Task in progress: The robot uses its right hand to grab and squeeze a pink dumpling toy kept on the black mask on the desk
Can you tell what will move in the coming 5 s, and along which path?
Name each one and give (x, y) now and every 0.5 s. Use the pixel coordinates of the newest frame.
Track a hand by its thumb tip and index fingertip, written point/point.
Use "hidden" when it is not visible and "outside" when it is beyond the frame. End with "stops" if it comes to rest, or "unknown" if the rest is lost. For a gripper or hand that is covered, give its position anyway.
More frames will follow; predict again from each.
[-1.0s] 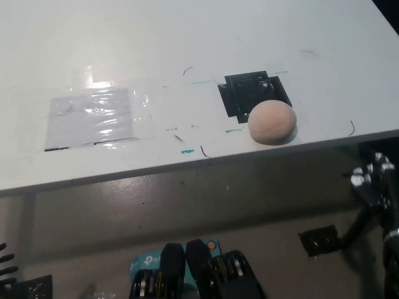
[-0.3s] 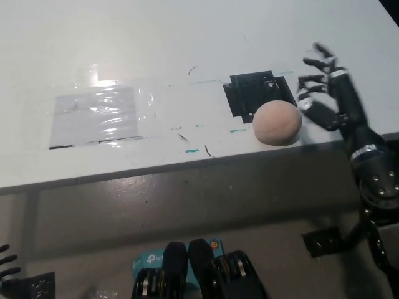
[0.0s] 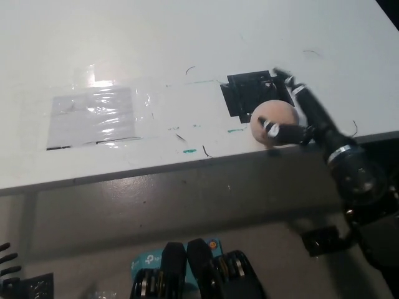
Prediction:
pink dumpling toy: (274, 123) (278, 117) (279, 107) (272, 111) (265, 86) (266, 66) (264, 91) (263, 116) (257, 110) (255, 103) (262, 104)
right robot hand: (260, 118)/(274, 70) (259, 128)/(266, 86) (264, 108)/(269, 83) (258, 103)/(266, 83) (252, 78)/(261, 64) (254, 57)/(260, 43) (251, 83)/(257, 67) (248, 107)/(257, 86) (240, 110)/(251, 74) (244, 107)/(254, 62) (284, 107)/(291, 70)
left robot hand: (0, 259)/(9, 245) (0, 258)/(10, 244) (0, 255)/(11, 240) (0, 256)/(11, 241) (0, 255)/(11, 240) (0, 251)/(9, 234) stops

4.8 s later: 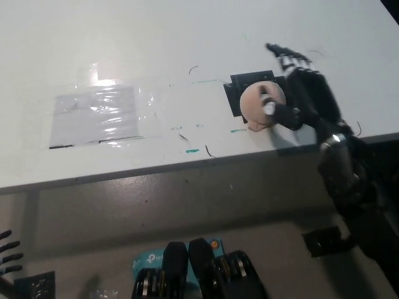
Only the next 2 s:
right robot hand: (262, 87)/(267, 45) (318, 138)/(328, 108) (351, 170)/(367, 150) (351, 172)/(370, 156) (349, 171)/(368, 156)

